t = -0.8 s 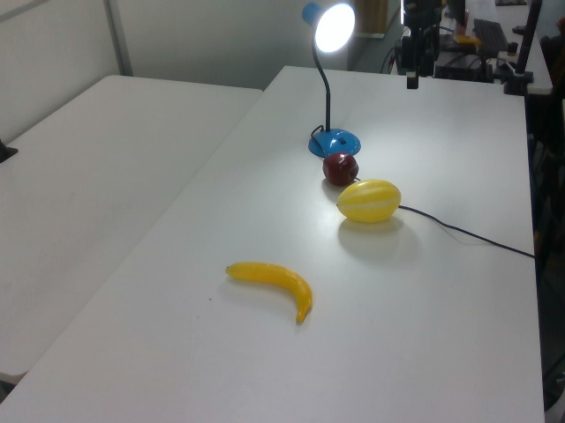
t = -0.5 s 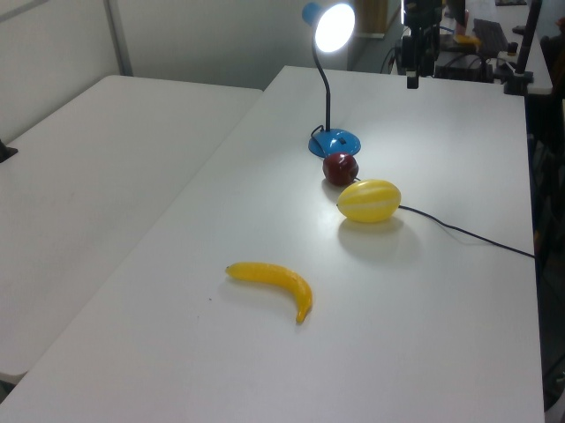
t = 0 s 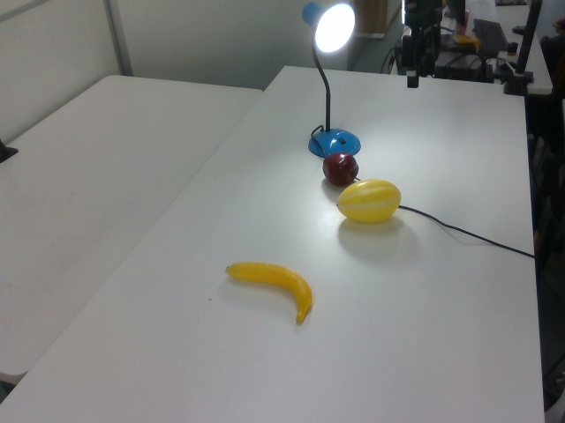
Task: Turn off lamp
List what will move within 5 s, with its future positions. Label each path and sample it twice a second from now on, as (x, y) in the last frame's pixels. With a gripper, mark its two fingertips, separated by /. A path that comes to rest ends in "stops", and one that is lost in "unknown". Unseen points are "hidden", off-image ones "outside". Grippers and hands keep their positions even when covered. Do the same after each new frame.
gripper: (428, 75)/(413, 87) (403, 95)/(395, 100) (376, 106)/(376, 106) (373, 107)/(373, 107) (366, 111)/(365, 111) (358, 118)/(357, 118) (352, 132)/(352, 132) (342, 136)/(342, 136) (343, 141)/(342, 141) stops

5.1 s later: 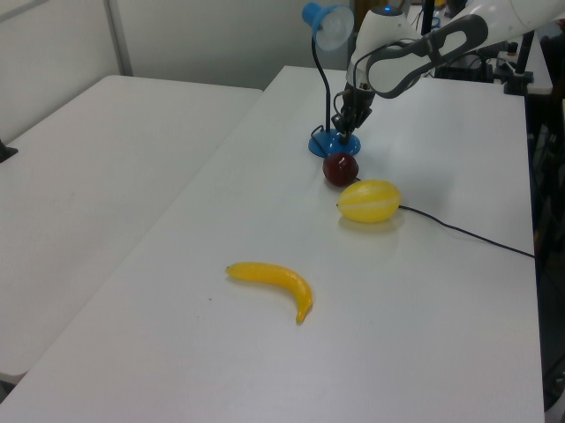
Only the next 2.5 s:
gripper: (343, 142)/(343, 143) (344, 145)/(344, 145) (351, 150)/(350, 150) (368, 137)/(366, 138) (387, 112)/(372, 125) (429, 98)/(420, 113)

